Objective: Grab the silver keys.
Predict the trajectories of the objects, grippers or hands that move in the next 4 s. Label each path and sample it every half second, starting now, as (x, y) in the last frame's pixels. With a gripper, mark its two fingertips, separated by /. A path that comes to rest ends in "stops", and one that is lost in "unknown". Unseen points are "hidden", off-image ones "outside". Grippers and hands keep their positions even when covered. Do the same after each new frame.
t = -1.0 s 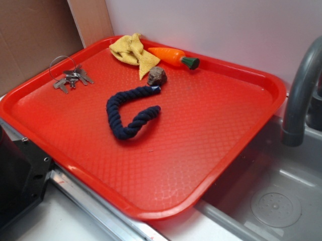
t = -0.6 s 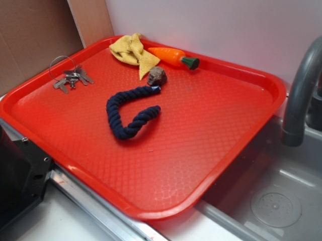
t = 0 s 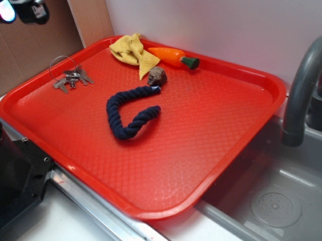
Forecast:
black robot gripper: (5, 23)/(31, 24) (25, 41)/(52, 42) (41, 46)/(67, 46) (55, 48)/(82, 50) (62, 53)/(86, 58) (66, 60)/(85, 68) (70, 68)/(81, 73) (70, 74)/(75, 77) (65, 68)/(70, 70)

